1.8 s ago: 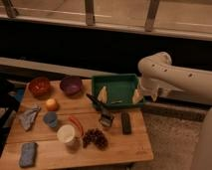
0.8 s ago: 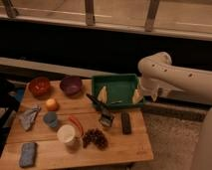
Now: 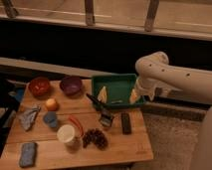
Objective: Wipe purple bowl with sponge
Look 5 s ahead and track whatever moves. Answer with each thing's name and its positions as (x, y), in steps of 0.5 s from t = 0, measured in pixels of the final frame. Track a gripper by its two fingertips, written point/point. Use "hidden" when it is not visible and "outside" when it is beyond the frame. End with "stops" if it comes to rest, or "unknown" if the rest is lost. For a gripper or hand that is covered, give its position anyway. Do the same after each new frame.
robot's right gripper: (133, 102)/(152, 98) (119, 101)/(137, 95) (105, 101)/(121, 92) (95, 106)/(110, 94) (95, 106)/(110, 94) (79, 110)/(93, 95) (51, 122)/(62, 103) (44, 128)/(54, 107) (35, 133)/(43, 113) (21, 143)/(26, 122) (19, 144)/(24, 124)

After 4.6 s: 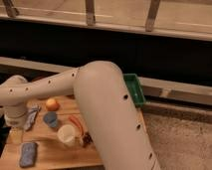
blue-gray sponge: (28, 154) (28, 154) (28, 154) (28, 154) (28, 154) (29, 157) (29, 150) (33, 139) (39, 124) (49, 113) (51, 109)
robot's right gripper: (19, 144)/(25, 123) (19, 144)/(24, 124) (23, 150)/(29, 131) (22, 154)/(27, 136) (21, 158)/(26, 141) (27, 154)/(30, 145) (27, 144)/(28, 142) (28, 132)/(29, 130) (37, 115)/(37, 113) (50, 102)/(50, 101) (49, 102)/(50, 101)

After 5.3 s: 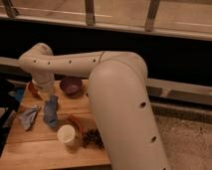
blue-gray sponge: (51, 106) (58, 90) (61, 84) (63, 84) (68, 83) (69, 83) (71, 83) (74, 82) (72, 78) (66, 81) (73, 84)
robot's right gripper: (51, 96)/(51, 95) (59, 79)/(60, 78) (63, 73)/(64, 72) (65, 75)/(66, 74) (72, 73)/(72, 72) (74, 72)/(74, 71) (72, 73)/(73, 72) (76, 74)/(77, 73) (74, 69)/(75, 68) (67, 71)/(68, 70) (75, 75)/(76, 74)

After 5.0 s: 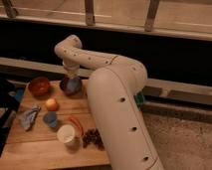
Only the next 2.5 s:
blue-gray sponge: (73, 84) (69, 80) (62, 84) (69, 85) (65, 82) (57, 79)
purple bowl: (71, 86) (71, 86) (67, 85) (66, 88) (65, 89) (64, 89)
robot's right gripper: (75, 75)/(76, 74) (71, 71)/(71, 70) (63, 74)/(63, 73) (72, 76)/(73, 75) (69, 71)/(69, 70) (58, 70)/(59, 69)

